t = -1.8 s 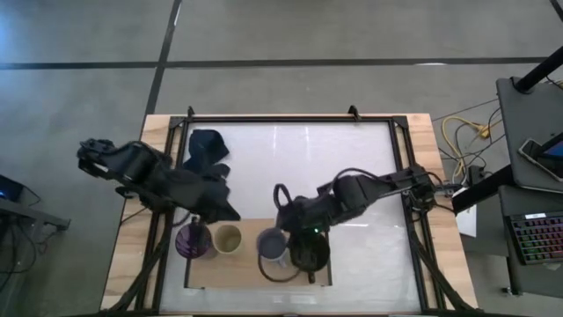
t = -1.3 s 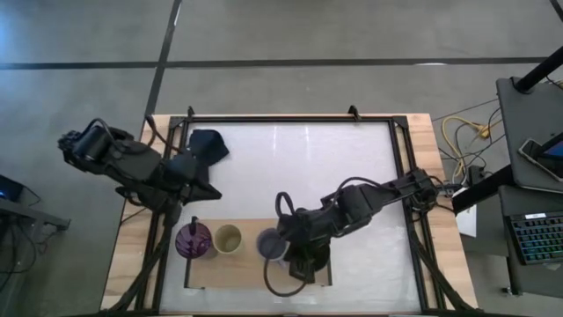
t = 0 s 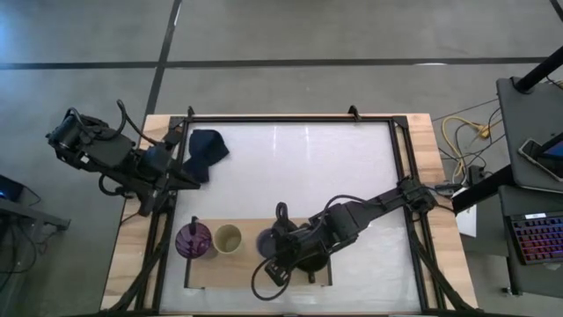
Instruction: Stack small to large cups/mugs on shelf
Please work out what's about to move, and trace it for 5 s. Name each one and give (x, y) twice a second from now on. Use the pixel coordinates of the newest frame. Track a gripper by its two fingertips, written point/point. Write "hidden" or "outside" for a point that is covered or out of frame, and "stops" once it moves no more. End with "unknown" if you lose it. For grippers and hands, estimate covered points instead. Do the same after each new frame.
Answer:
robot's right gripper: (274, 263)/(274, 263) (271, 263)/(271, 263) (268, 255)/(268, 255) (264, 251)/(264, 251) (281, 218)/(281, 218) (289, 216)/(289, 216) (285, 226)/(285, 226) (287, 232)/(287, 232) (285, 238)/(285, 238) (290, 236)/(290, 236) (290, 220)/(290, 220)

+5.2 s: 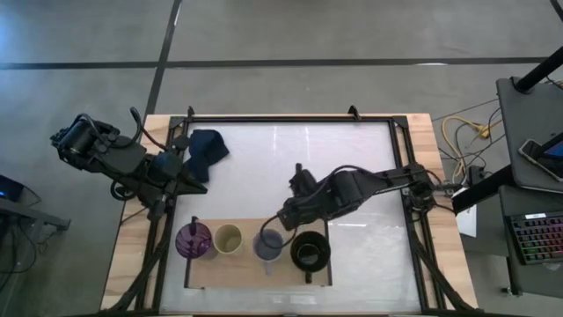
robot's left gripper: (207, 190)/(207, 190) (207, 190)/(207, 190) (207, 190)/(207, 190) (207, 191)/(207, 191) (207, 192)/(207, 192) (207, 192)/(207, 192) (209, 194)/(209, 194) (165, 205)/(165, 205) (183, 175)/(183, 175) (164, 170)/(164, 170) (180, 183)/(180, 183)
robot's right gripper: (296, 204)/(296, 204) (328, 236)/(328, 236) (327, 278)/(327, 278) (315, 277)/(315, 277) (312, 268)/(312, 268) (313, 266)/(313, 266) (311, 268)/(311, 268) (290, 223)/(290, 223) (275, 190)/(275, 190) (300, 138)/(300, 138) (320, 127)/(320, 127)

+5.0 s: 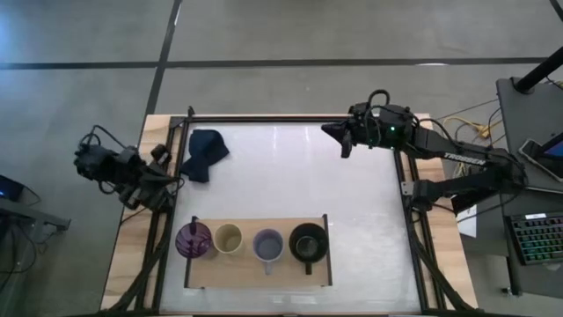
robot's left gripper: (180, 183)/(180, 183) (202, 184)/(202, 184) (217, 196)/(217, 196) stops
robot's right gripper: (320, 127)/(320, 127) (329, 137)/(329, 137) (331, 153)/(331, 153) (336, 153)/(336, 153) (367, 146)/(367, 146) (361, 155)/(361, 155) (358, 159)/(358, 159) stops

